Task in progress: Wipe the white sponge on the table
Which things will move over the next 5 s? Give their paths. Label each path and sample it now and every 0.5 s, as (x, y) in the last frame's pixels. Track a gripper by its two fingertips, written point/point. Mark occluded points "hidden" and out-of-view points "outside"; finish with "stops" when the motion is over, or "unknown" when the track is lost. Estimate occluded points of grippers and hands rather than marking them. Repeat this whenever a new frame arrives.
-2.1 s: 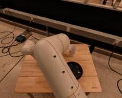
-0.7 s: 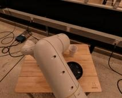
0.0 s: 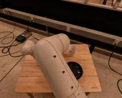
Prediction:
white sponge: hidden hidden hidden hidden hidden hidden hidden hidden (48, 64) hidden (45, 57)
robot's right gripper: (44, 68)/(48, 58) (44, 68)/(48, 58) (44, 67)/(47, 57) (42, 66)/(45, 56) (41, 66)/(43, 57) (41, 64)/(42, 60) (42, 62)/(42, 62) (44, 63)/(44, 62) (48, 62)/(49, 61) (48, 57)/(48, 57) (44, 56)/(44, 56)

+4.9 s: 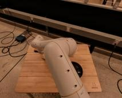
white sponge: (46, 57) (42, 58) (37, 60) (37, 62) (40, 64) (45, 64) (49, 61) (48, 58) (46, 58) (42, 59) (40, 60)
robot's right gripper: (45, 56)/(45, 55) (40, 58)/(40, 57) (35, 60)/(35, 60) (34, 64)/(34, 63) (37, 66)/(37, 65) (44, 65)/(44, 65) (47, 61)/(47, 61) (46, 57)/(47, 57) (43, 58)/(43, 57) (39, 59)/(39, 59) (37, 62)/(37, 62)

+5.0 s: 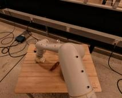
white sponge: (40, 60) (40, 62) (41, 64) (44, 66) (48, 66) (50, 63) (47, 60) (44, 59) stops
robot's right gripper: (37, 62)/(37, 62) (37, 65)/(37, 65) (38, 67)/(38, 67) (42, 68)/(42, 67) (46, 67)/(46, 67) (48, 63)/(49, 62) (43, 61)/(44, 61) (41, 63)/(42, 58) stops

